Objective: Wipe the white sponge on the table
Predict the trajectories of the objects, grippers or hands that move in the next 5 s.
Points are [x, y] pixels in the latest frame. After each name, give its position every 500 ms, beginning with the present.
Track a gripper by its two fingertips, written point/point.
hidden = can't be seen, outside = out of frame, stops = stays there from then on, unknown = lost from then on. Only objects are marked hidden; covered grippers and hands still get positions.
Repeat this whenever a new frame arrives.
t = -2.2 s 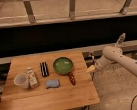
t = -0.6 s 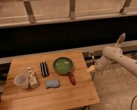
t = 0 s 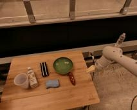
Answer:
light blue sponge: [53, 84] [53, 84] [53, 84] [53, 84] [53, 84] [53, 84] [53, 84] [53, 84] [53, 84] [52, 86] [51, 86]
robot's right gripper: [87, 73]/[99, 74] [78, 75]/[90, 74] [63, 77]/[76, 74] [64, 77]/[76, 74] [58, 80]/[71, 76] [47, 85]/[59, 78] [50, 84]/[62, 79] [51, 85]/[63, 81] [55, 84]/[61, 82] [57, 84]/[57, 84] [55, 84]/[56, 83]

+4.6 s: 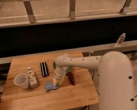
light blue sponge: [52, 86] [50, 86] [58, 84] [61, 83] [54, 84] [49, 86] [50, 87] [51, 88] [55, 82] [51, 86] [47, 95]
robot's right gripper: [56, 85]/[57, 85] [56, 83]/[57, 83] [63, 81]/[64, 81] [68, 81]/[69, 81] [59, 80]/[59, 80] [48, 87]/[48, 87] [48, 92]/[49, 92] [57, 84]/[58, 83] [60, 77]/[60, 76] [56, 80]/[57, 80] [51, 91]/[51, 91]

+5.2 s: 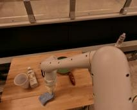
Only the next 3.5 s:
light blue sponge: [46, 98] [50, 89] [50, 88] [49, 88] [49, 88] [52, 86] [53, 85] [53, 85]
robot's right gripper: [51, 93]/[52, 92] [55, 85]/[56, 84] [57, 78]/[57, 78] [53, 87]/[57, 82] [49, 88]/[59, 78] [46, 86]/[57, 77] [50, 80]/[61, 73] [60, 72]/[70, 68]

